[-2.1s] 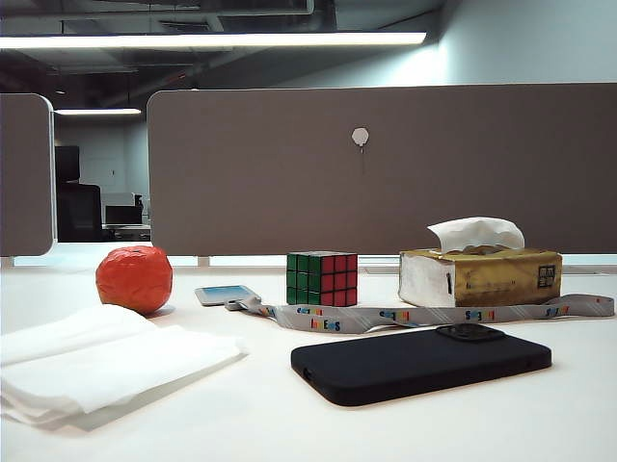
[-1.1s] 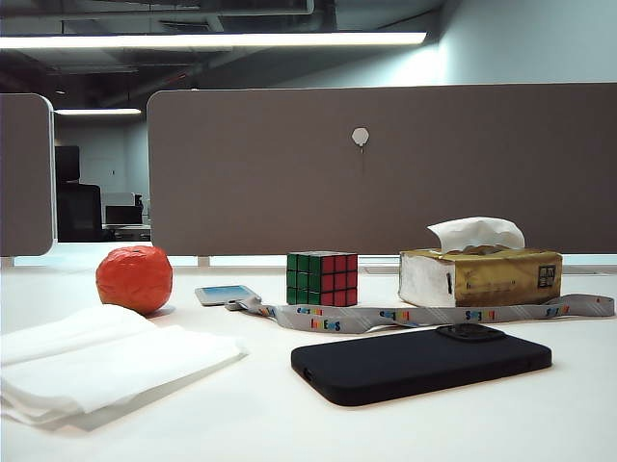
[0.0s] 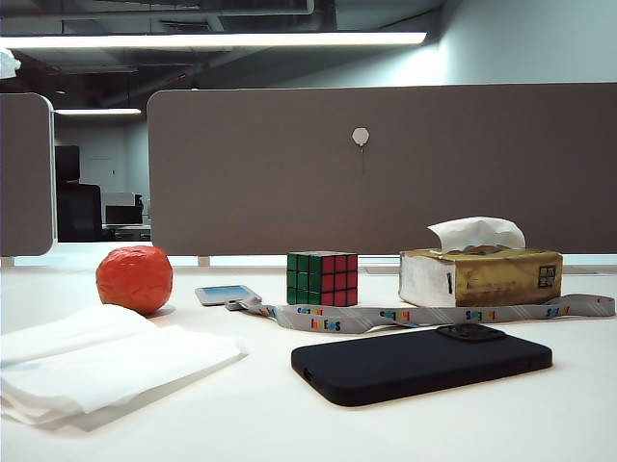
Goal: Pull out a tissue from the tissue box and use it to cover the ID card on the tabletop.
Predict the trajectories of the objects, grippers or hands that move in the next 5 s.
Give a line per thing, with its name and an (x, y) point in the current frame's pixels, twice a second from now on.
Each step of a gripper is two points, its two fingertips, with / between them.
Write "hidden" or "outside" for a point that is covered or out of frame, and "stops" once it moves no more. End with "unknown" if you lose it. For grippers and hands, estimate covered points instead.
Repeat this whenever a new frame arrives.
robot's right gripper: outside outside (527, 71)/(570, 80) (500, 178)/(541, 180) (490, 216)/(529, 212) (499, 220)/(510, 219) (495, 212)/(537, 205) (485, 238)/(521, 235) (494, 237)/(495, 237) (482, 184)/(483, 184) (479, 237)/(507, 237)

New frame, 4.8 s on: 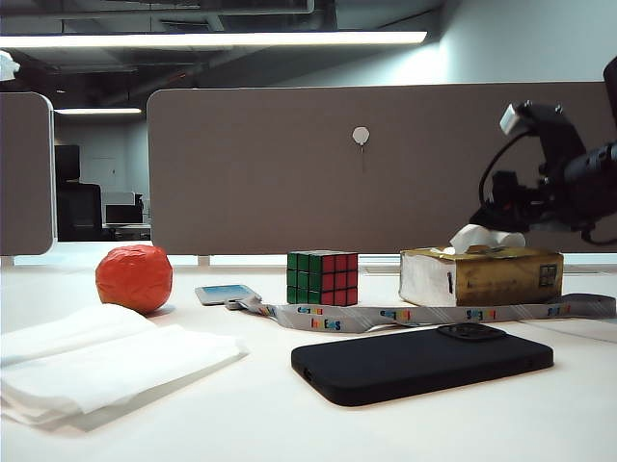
white tissue: (485, 239) (478, 239) (474, 233) (474, 207) (453, 179) (372, 166) (313, 193) (264, 222) (246, 230) (239, 237) (233, 242)
robot's right gripper: (473, 224)/(512, 224) (492, 241)/(493, 241) (482, 228)/(483, 228) (474, 155)/(476, 155) (424, 74)/(426, 75) (355, 63)/(356, 64) (270, 112)/(272, 112) (231, 130)/(232, 131) (218, 146)/(219, 146) (211, 173)/(213, 173) (201, 151)/(202, 151)

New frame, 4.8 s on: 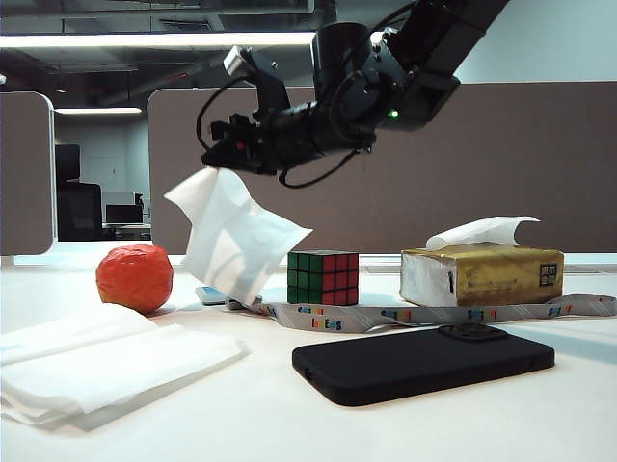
white tissue: (232, 236) (234, 254) (236, 256) (235, 253) (237, 251) (242, 250) (233, 248) (217, 252) (208, 278) (203, 292) (203, 292)
robot's right gripper: (203, 161)/(204, 161) (207, 187)/(208, 187) (219, 195)/(220, 195) (210, 194)/(230, 196) (196, 195)/(242, 201) (199, 198)/(251, 204) (180, 192)/(232, 197) (150, 184)/(202, 193) (177, 184)/(231, 189) (215, 131)/(270, 137) (359, 18)/(362, 19)

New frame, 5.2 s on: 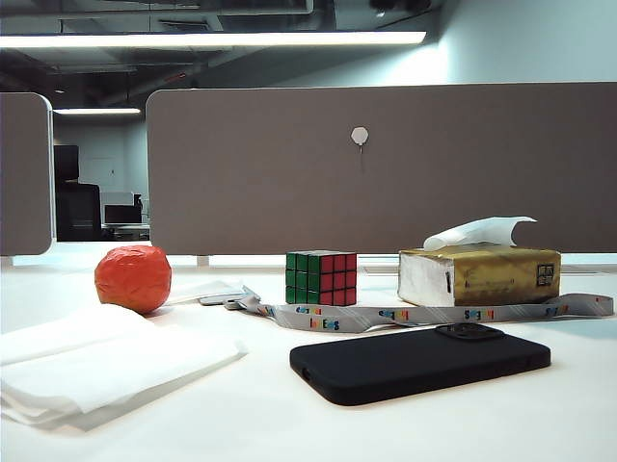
robot's right gripper: (373, 8)/(375, 8) outside outside outside outside outside outside outside outside outside outside

